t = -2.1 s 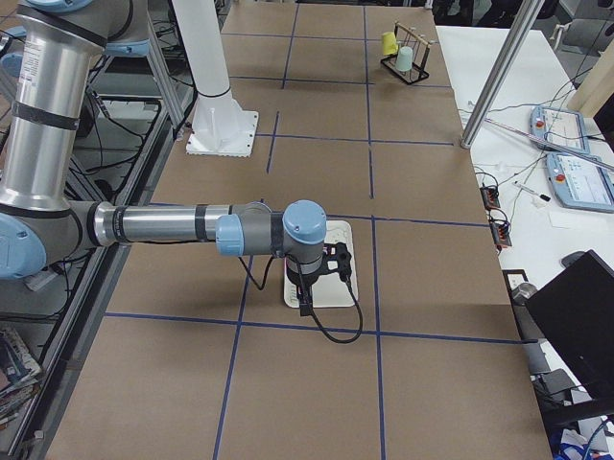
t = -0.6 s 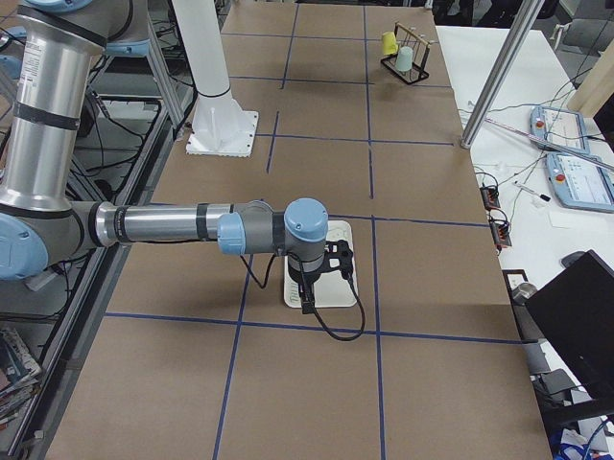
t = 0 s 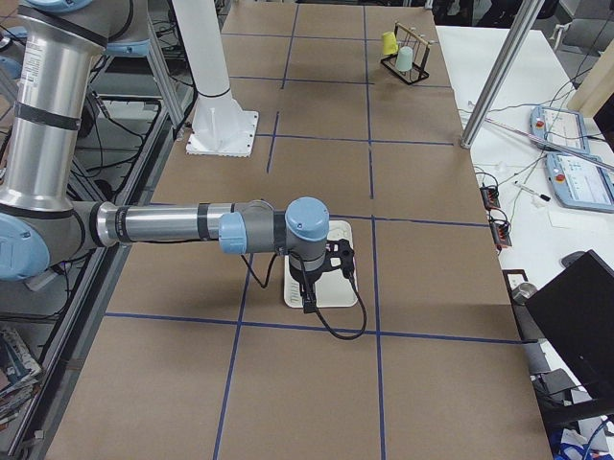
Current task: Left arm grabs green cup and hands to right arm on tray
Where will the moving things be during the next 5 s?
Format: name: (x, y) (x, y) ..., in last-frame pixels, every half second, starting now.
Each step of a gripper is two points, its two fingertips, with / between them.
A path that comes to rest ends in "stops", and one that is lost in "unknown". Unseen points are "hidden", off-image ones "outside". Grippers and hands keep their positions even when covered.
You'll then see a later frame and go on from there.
pale green cup: (404, 58) (404, 58) (404, 58) (404, 58) (404, 58) (404, 58) (404, 58) (404, 58) (404, 44) (404, 29) (390, 46)
robot's left gripper: outside (385, 8)/(384, 17) (398, 28)/(397, 38) (406, 42)/(406, 53) (408, 50)/(408, 62) (407, 52)/(408, 65) (406, 53)/(407, 65) (406, 53)/(406, 65) (408, 49)/(408, 57) (405, 23)/(406, 31) (393, 32)/(396, 38)
robot's right gripper: (303, 276)/(308, 308) (303, 276)/(308, 308) (303, 277)/(307, 308) (303, 276)/(307, 308) (303, 277)/(307, 308) (303, 277)/(307, 309) (303, 278)/(307, 309) (303, 278)/(307, 309) (303, 277)/(307, 309) (303, 276)/(308, 308) (316, 261)/(319, 292)

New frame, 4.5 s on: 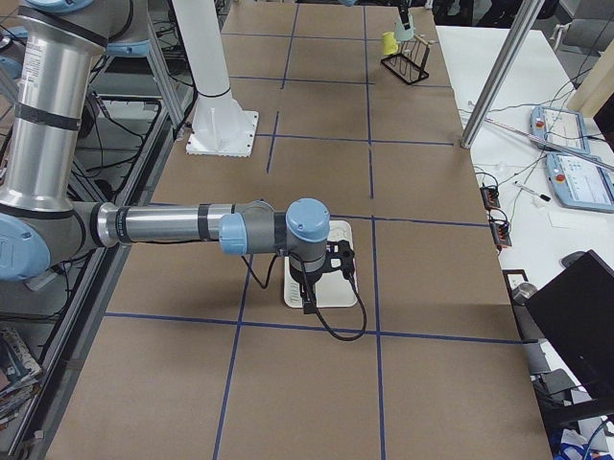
pale green cup: (404, 29) (390, 46) (375, 63) (361, 77) (345, 76) (329, 75) (314, 74) (310, 72) (306, 71) stops
robot's left gripper: (405, 23)/(406, 31) (393, 33)/(396, 38) (378, 57)/(383, 59) (359, 78)/(365, 77) (340, 85)/(346, 79) (324, 83)/(329, 73) (312, 77)/(318, 65) (304, 75)/(311, 63) (302, 75)/(308, 63) stops
robot's right gripper: (303, 276)/(308, 308) (316, 261)/(320, 292) (333, 225)/(335, 255) (343, 178)/(342, 207) (336, 126)/(334, 155) (321, 89)/(320, 116) (305, 65)/(304, 90) (302, 56)/(301, 81) (304, 53)/(303, 77) (306, 50)/(305, 74) (305, 55)/(305, 69)

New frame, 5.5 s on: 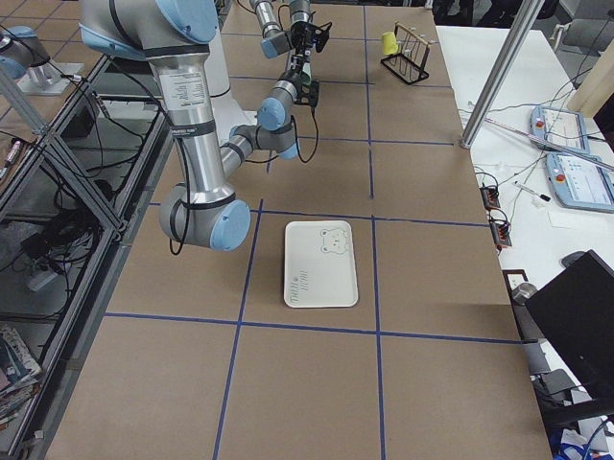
pale green cup: (302, 70) (302, 70) (306, 73) (310, 77) (327, 114) (339, 153) (343, 193) (345, 227) (339, 247) (332, 250) (325, 253)
robot's left gripper: (299, 77)/(305, 64) (299, 77)/(305, 65) (304, 79)/(313, 62) (333, 82)/(343, 68) (355, 79)/(362, 78) (361, 54)/(363, 62) (359, 23)/(355, 34) (345, 0)/(341, 9) outside stops
robot's right gripper: (303, 60)/(303, 68) (302, 62)/(301, 68) (302, 65)/(301, 66) (308, 71)/(308, 72) (326, 107)/(326, 108) (346, 152)/(346, 153) (346, 187)/(347, 188) (340, 223)/(341, 224) (337, 239)/(338, 240) (336, 236)/(336, 238) (324, 242)/(324, 244)

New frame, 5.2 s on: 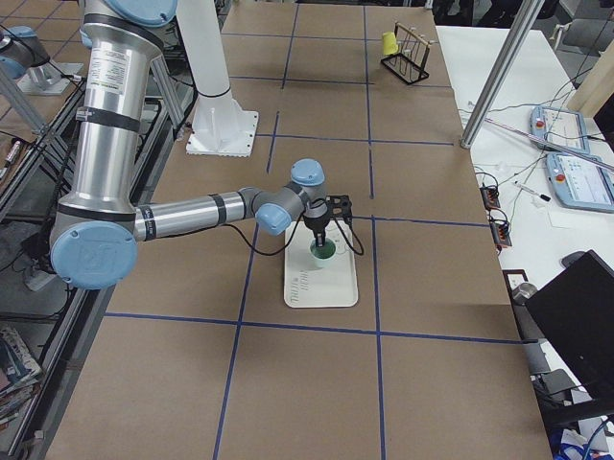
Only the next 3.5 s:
robot's right gripper: (322, 245)/(322, 246) (320, 234)/(322, 250) (326, 233)/(331, 258) (313, 261)/(321, 291) (300, 276)/(306, 307) stops

